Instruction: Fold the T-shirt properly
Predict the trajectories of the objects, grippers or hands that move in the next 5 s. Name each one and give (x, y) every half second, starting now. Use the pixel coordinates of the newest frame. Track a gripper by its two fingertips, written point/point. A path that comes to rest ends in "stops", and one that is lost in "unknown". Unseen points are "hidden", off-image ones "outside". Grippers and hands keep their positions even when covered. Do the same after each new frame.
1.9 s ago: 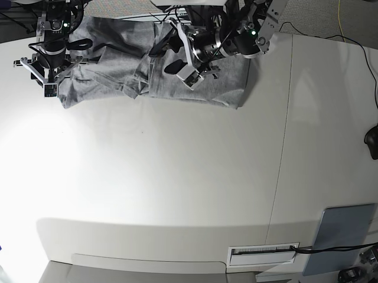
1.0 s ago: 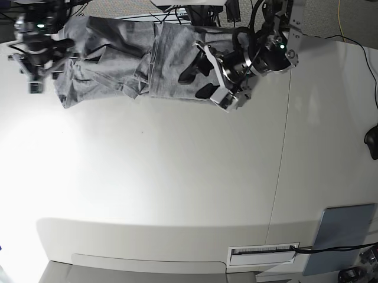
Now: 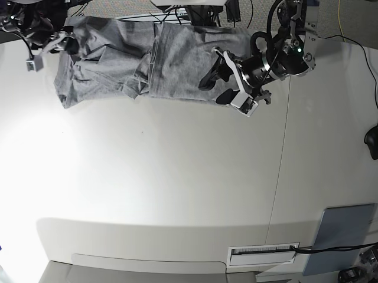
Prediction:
grey T-shirt with black lettering: (152, 62) (153, 62) (151, 62) (129, 65) (121, 70) (145, 78) (160, 78) (167, 74) stops
robot's left gripper: (217, 103)/(201, 90) (217, 103)/(201, 90) (217, 101)/(201, 89) (221, 101)/(205, 89) (225, 82)/(210, 71) (208, 62)/(195, 51) (204, 61)/(191, 50) (205, 62)/(192, 50) (250, 94)/(234, 83) (192, 48)/(191, 46) (194, 42)/(193, 41)
robot's right gripper: (80, 45)/(65, 44) (95, 50)/(79, 51) (94, 52)/(92, 53) (50, 65)/(48, 65) (71, 80)/(68, 80) (145, 84)/(142, 85) (188, 69)/(186, 70) (209, 65)/(197, 73) (202, 72)/(189, 80) (120, 96)/(118, 96) (113, 91)/(111, 91)

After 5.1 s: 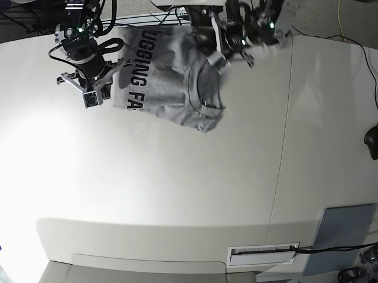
grey T-shirt with black lettering: (168, 75) (174, 77) (174, 77) (174, 77) (179, 83) (186, 90) (191, 96) stops
robot's left gripper: (201, 49)/(200, 48) (241, 107)/(240, 106) (228, 75)/(227, 74) (206, 47)/(206, 47) (205, 73)/(204, 72) (219, 114)/(218, 113) (238, 97)/(237, 97) (275, 88)/(274, 87) (283, 76)/(282, 76) (297, 94)/(296, 93) (249, 98)/(248, 97)
robot's right gripper: (111, 90)/(109, 91) (109, 92)/(108, 92) (104, 101)/(104, 101) (118, 100)/(118, 100) (118, 84)/(118, 85) (139, 69)/(139, 69) (115, 80)/(115, 80) (110, 93)/(110, 93) (107, 99)/(107, 99) (106, 103)/(106, 103) (118, 109)/(117, 109)

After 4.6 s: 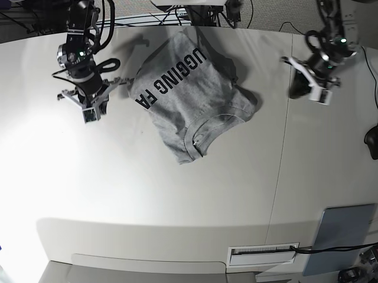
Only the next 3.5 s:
grey T-shirt with black lettering: (191, 96) (191, 96) (191, 101) (192, 110) stops
robot's left gripper: (291, 98)/(290, 98) (240, 96)/(239, 96) (230, 119)/(229, 119) (249, 144)/(248, 144) (287, 97)/(286, 96) (294, 16)/(294, 15) outside outside
robot's right gripper: (106, 106)/(106, 106) (122, 104)/(122, 104) (142, 94)/(142, 94) (150, 84)/(150, 84) (106, 64)/(105, 64) outside outside outside

